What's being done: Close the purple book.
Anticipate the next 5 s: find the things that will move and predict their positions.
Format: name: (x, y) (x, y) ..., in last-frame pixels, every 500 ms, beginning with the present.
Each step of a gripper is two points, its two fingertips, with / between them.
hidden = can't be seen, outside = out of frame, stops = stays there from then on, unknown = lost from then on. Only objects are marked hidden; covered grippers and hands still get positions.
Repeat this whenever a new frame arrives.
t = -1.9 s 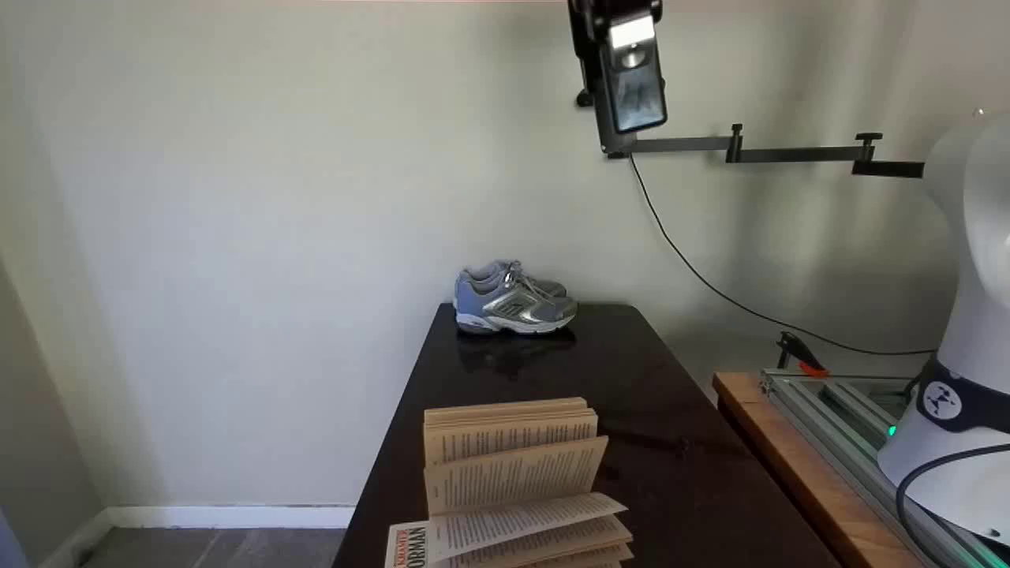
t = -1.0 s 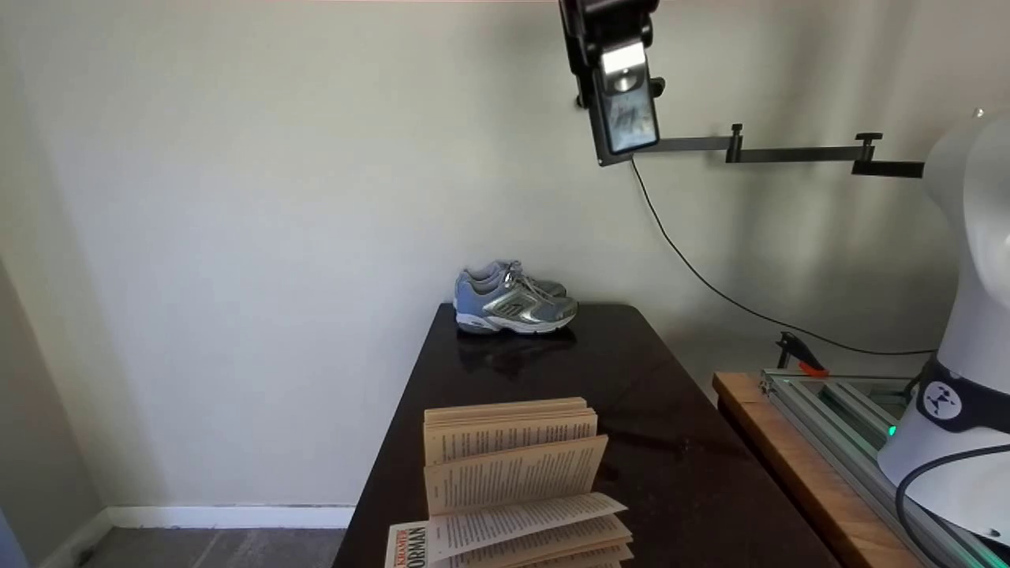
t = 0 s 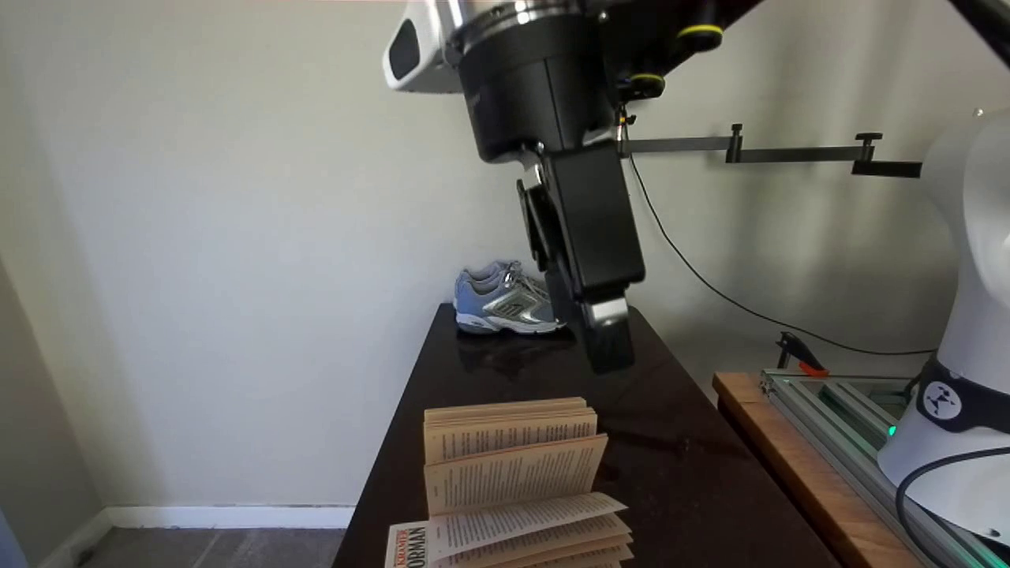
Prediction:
gripper: (568, 314)/(601, 356) (600, 377)/(661, 446) (600, 378)/(658, 446) (593, 413)/(646, 492) (567, 417)/(616, 500) (544, 401)/(596, 479) (541, 381)/(579, 450) (542, 374)/(567, 435) (539, 379)/(555, 436) (533, 395)/(547, 454) (534, 409)/(549, 469)

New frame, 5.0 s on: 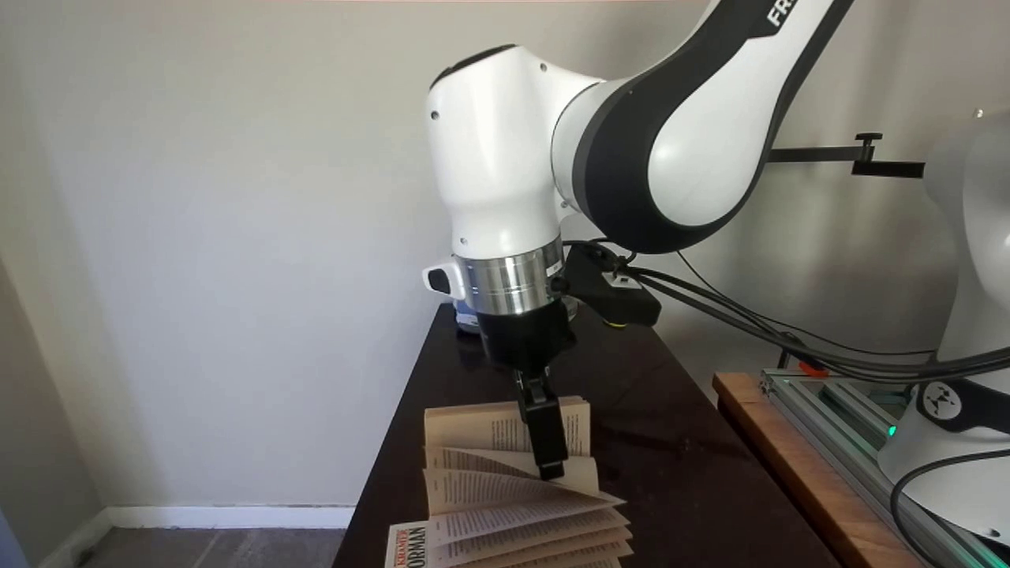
gripper: (534, 409)/(549, 469) (531, 409)/(543, 470) (527, 424)/(535, 487) (533, 452)/(542, 519) (545, 491)/outside (554, 526)/outside (508, 476)/(517, 554) (497, 378)/(492, 425) (520, 361)/(511, 400) (538, 367)/(527, 393) (538, 367)/(529, 387)

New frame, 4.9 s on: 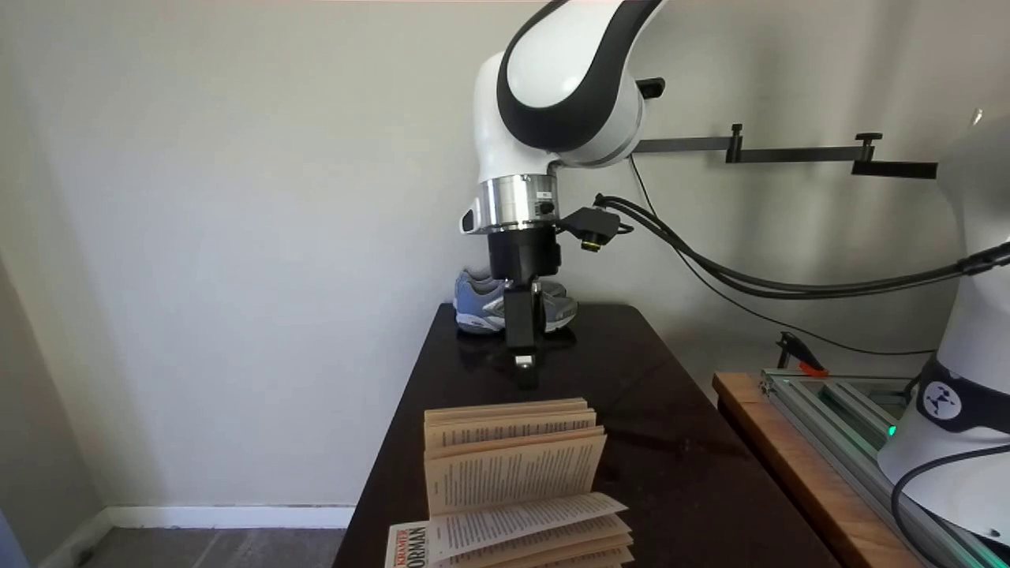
gripper: (538, 367)/(529, 387) (543, 368)/(535, 387) (536, 383)/(538, 396) (521, 422)/(533, 431) (514, 442)/(528, 453) (496, 444)/(516, 453) (499, 478)/(529, 491) (504, 524)/(534, 561) (509, 555)/outside (494, 560)/outside (454, 496)/(473, 555)

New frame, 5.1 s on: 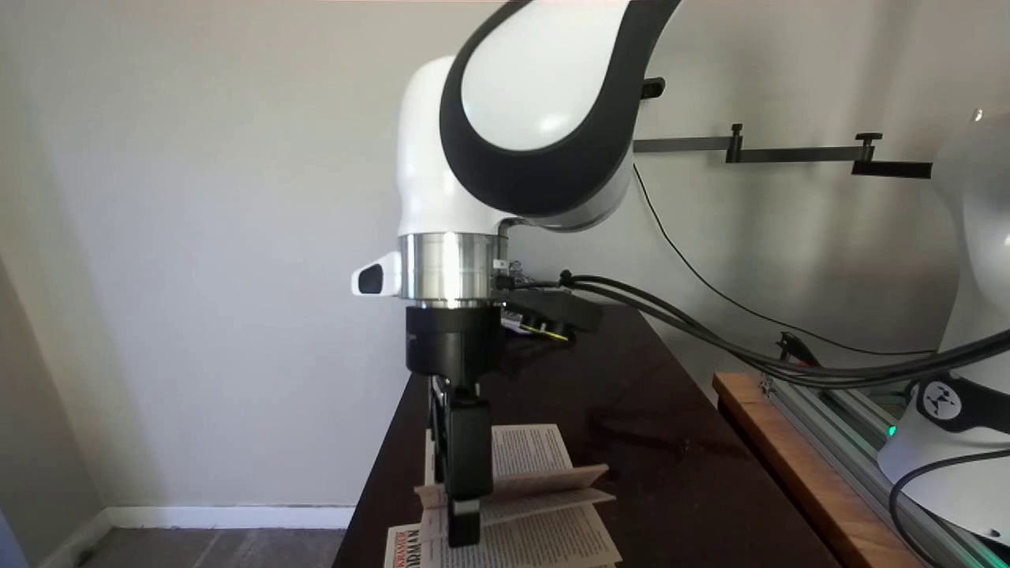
purple paperback book: (508, 511) (508, 502) (508, 502) (508, 502) (508, 502) (508, 503) (508, 503) (503, 511) (498, 518) (494, 526) (488, 539)
gripper: (449, 482)/(464, 538) (446, 387)/(440, 422) (477, 367)/(464, 396) (507, 381)/(492, 407) (519, 390)/(510, 404) (525, 412)/(529, 425) (520, 440)/(526, 454) (508, 451)/(512, 459) (494, 448)/(498, 450) (493, 439)/(502, 431) (493, 445)/(509, 432)

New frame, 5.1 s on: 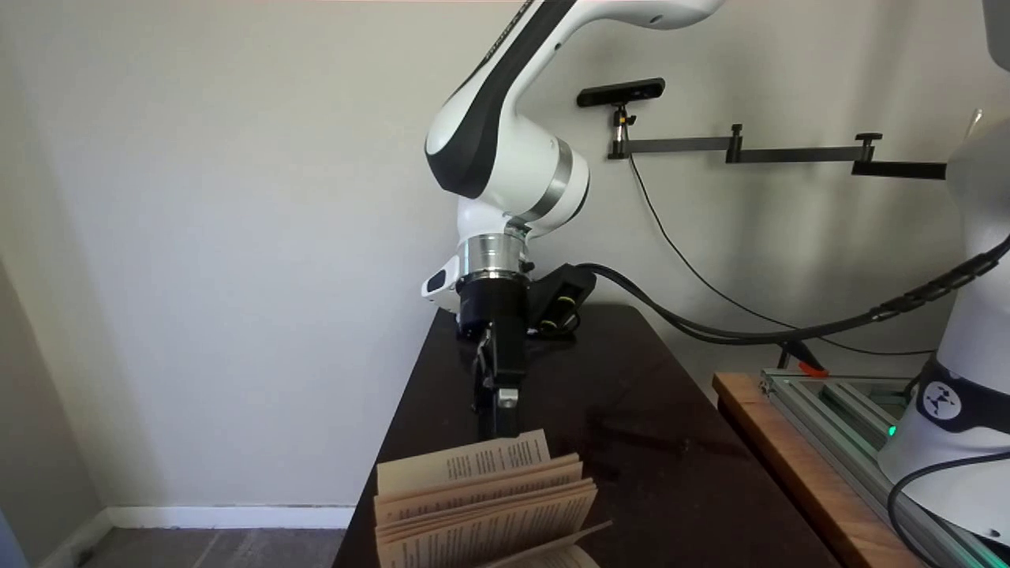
purple paperback book: (488, 541) (481, 562) (480, 560) (480, 562) (480, 565) (480, 566) (478, 563) (477, 564) (471, 563) (467, 547) (466, 537)
gripper: (493, 449)/(510, 437) (493, 473)/(517, 464) (487, 471)/(514, 462) (487, 484)/(524, 479) (499, 517)/(552, 523) (507, 550)/outside outside outside outside outside (516, 565)/outside

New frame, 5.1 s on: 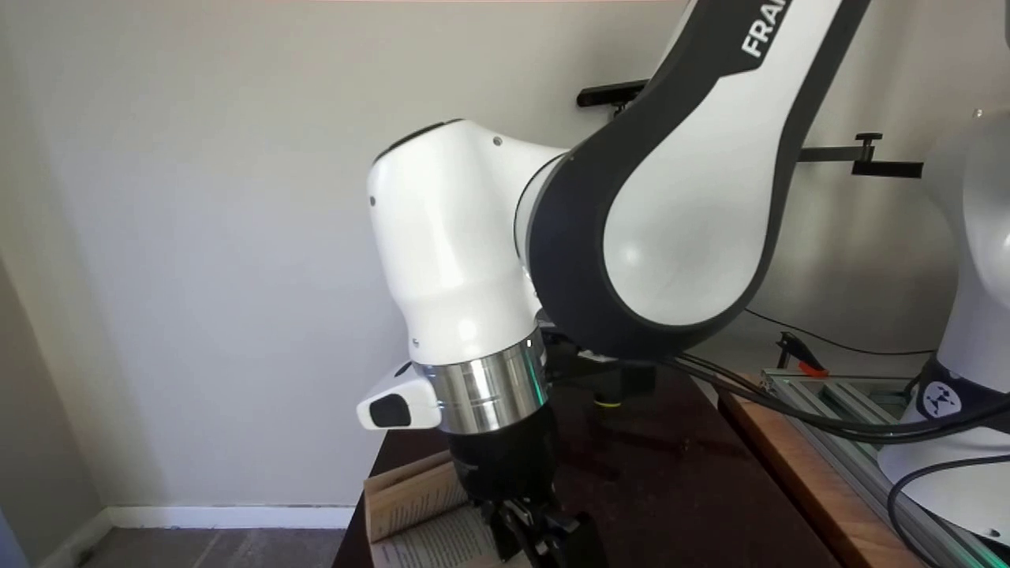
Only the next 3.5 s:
gripper: (512, 550)/outside (505, 501)/(557, 565) (510, 443)/(563, 494) (490, 401)/(530, 442) (487, 419)/(510, 449) (476, 384)/(504, 425) (498, 358)/(529, 396) (519, 340)/(551, 377)

